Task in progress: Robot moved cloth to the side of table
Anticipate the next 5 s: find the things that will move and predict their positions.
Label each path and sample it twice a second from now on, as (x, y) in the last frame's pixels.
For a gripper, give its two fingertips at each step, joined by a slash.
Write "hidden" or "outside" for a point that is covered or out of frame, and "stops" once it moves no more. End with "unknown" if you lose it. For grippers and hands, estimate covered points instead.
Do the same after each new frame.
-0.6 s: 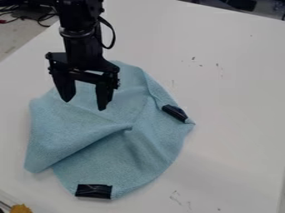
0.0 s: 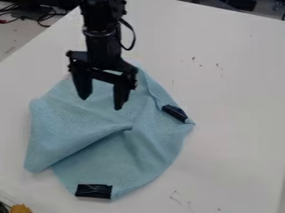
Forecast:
light blue cloth: (109, 129) (109, 129) (109, 129) (109, 129) (109, 128) (107, 127) (106, 124) (120, 115) (142, 106) (143, 106) (145, 105)
black robot gripper: (84, 99)/(118, 109) (107, 103)/(140, 113) (130, 107)/(162, 117) (152, 112)/(184, 120) (159, 110)/(183, 119) (158, 107)/(173, 112) (158, 88)/(165, 90) (174, 72)/(180, 74) (199, 72)/(204, 75) (187, 76)/(210, 82) (177, 68)/(209, 75)

